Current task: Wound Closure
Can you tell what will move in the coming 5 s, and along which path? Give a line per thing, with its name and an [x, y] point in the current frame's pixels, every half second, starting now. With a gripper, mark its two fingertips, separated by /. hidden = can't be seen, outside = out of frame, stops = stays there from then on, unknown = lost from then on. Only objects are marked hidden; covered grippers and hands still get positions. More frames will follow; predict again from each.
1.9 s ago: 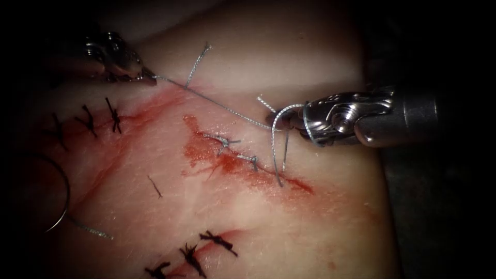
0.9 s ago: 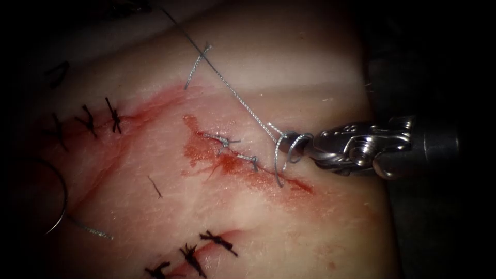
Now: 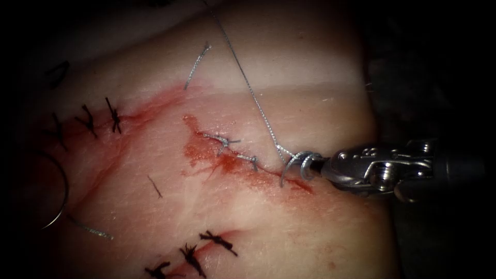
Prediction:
long grey suture thread: [262, 116] [253, 115] [251, 114] [260, 129] [265, 138] [274, 149] [271, 154] [267, 153] [269, 155] [259, 150] [270, 157]
left gripper: outside [175, 37]/[187, 84] [172, 0]/[166, 60] [239, 19]/[213, 74] [252, 61]/[226, 95] [255, 95]/[247, 104] [261, 85]/[231, 118] [260, 79]/[226, 117] [246, 102]/[229, 121] [245, 91]/[228, 112] [234, 107]/[220, 124]
right gripper: [291, 159]/[291, 164] [282, 163]/[281, 168] [282, 163]/[281, 168] [284, 164]/[283, 169] [285, 164]/[284, 169] [286, 164]/[286, 169] stops

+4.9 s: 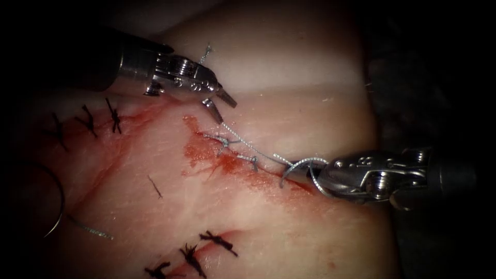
long grey suture thread: [271, 157] [267, 157] [272, 150] [271, 133] [267, 109] [262, 85] [269, 111] [277, 137] [281, 148] [283, 150] [284, 143]
short grey suture offcut: [197, 65] [197, 65] [197, 65] [200, 61] [204, 55] [209, 48] stops
left gripper: [235, 105]/[221, 122] [229, 115]/[215, 129] [233, 98]/[227, 106] [237, 72]/[234, 77] [240, 39]/[236, 43] [243, 6]/[239, 10] outside outside outside outside outside
right gripper: [288, 167]/[287, 172] [288, 168]/[288, 173] [297, 164]/[296, 170] [297, 176]/[296, 182] [291, 199]/[291, 204] [286, 221]/[286, 227] [282, 243]/[282, 249] [278, 266]/[279, 270] [278, 276]/[279, 278] [281, 277]/[282, 278] [291, 258]/[291, 268]

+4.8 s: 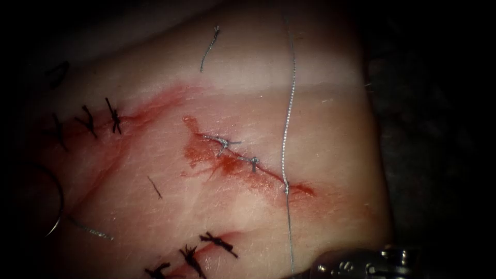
long grey suture thread: [284, 151] [284, 132] [282, 120] [277, 137] [273, 147] [272, 147] stops
left gripper: outside outside outside outside [272, 37]/[243, 28] [264, 43]/[232, 47] [265, 42]/[229, 54] [272, 36]/[233, 53] [279, 44]/[244, 60] [285, 64]/[261, 77] [285, 76]/[268, 83]
right gripper: [283, 278]/[284, 278] [304, 228]/[301, 252] [319, 190]/[313, 232] [316, 199]/[307, 239] [307, 214]/[298, 245] [290, 236]/[287, 248] [290, 243]/[279, 253] [301, 240]/[274, 260] [282, 248]/[268, 259] [276, 253]/[276, 257] [277, 253]/[277, 257]

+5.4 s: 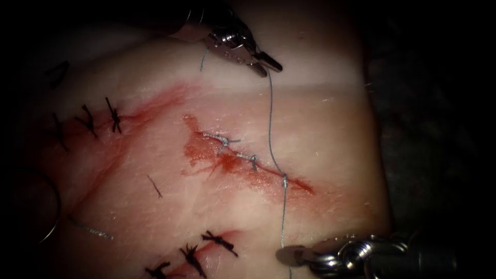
long grey suture thread: [272, 151] [281, 146] [281, 141] [281, 139] [277, 139] [279, 139] [271, 138] [252, 135] [237, 136] [237, 134] [250, 122]
left gripper: [281, 70]/[266, 76] [284, 59]/[281, 62] [287, 57]/[283, 59] [288, 54]/[284, 57] [297, 46]/[294, 49] [304, 32]/[302, 35] [290, 56]/[288, 60] [266, 108]/[264, 111] [251, 148]/[250, 151] [255, 154]/[254, 157] [270, 142]/[268, 145]
right gripper: [277, 253]/[277, 257] [279, 256]/[279, 259] [280, 255]/[280, 258] [280, 256]/[280, 259] [302, 220]/[302, 225] [276, 152]/[275, 157] [249, 115]/[248, 120] [250, 103]/[249, 108] [251, 104]/[249, 109] [247, 125]/[245, 129] [244, 146]/[243, 151]

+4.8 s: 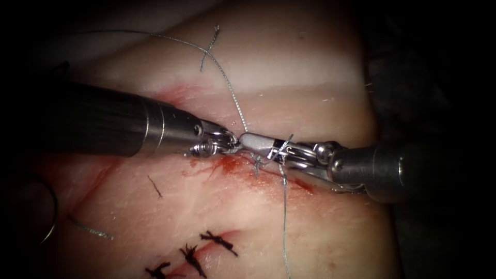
long grey suture thread: [245, 126] [257, 117] [265, 112] [267, 113] [268, 114] [269, 116] [270, 116] [270, 117] [270, 120] [271, 123] [273, 124]
left gripper: [262, 143]/[260, 146] [281, 142]/[280, 145] [294, 145]/[292, 149] [296, 153]/[295, 157] [297, 156]/[296, 160] [299, 159]/[297, 162] [298, 160]/[297, 164] [298, 162]/[296, 166] [299, 169]/[297, 172] [300, 175]/[298, 178] [299, 170]/[298, 173]
right gripper: [241, 136]/[239, 141] [248, 161]/[247, 165] [259, 181]/[260, 185] [275, 196]/[278, 199] [281, 205]/[287, 208] [287, 215]/[296, 217] [287, 219]/[298, 221] [283, 220]/[295, 222] [279, 226]/[295, 226] [275, 232]/[294, 230] [288, 234]/[296, 235]

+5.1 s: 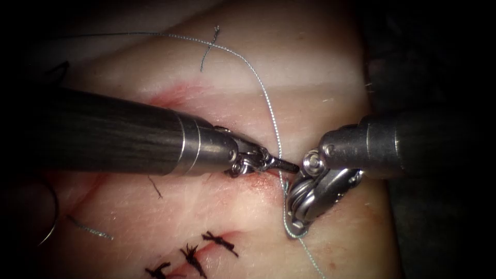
long grey suture thread: [274, 124] [253, 124] [249, 128] [250, 135] [251, 143] [257, 150] [260, 153] [259, 153] [256, 148] [253, 133] [250, 130]
left gripper: [299, 168]/[298, 172] [276, 178]/[274, 182] [270, 214]/[267, 218] [267, 242]/[264, 246] [265, 259]/[262, 262] [270, 273]/[266, 274] [272, 278]/[268, 278] [272, 277]/[269, 278] [271, 269]/[268, 272] [267, 220]/[264, 224] [263, 214]/[260, 219]
right gripper: [291, 234]/[296, 236] [297, 149]/[301, 153] [300, 151]/[303, 155] [294, 139]/[297, 143] [286, 120]/[288, 124] [290, 132]/[293, 136] [291, 136]/[294, 139] [290, 131]/[294, 135] [289, 121]/[293, 125] [306, 67]/[302, 86] [325, 39]/[313, 78]

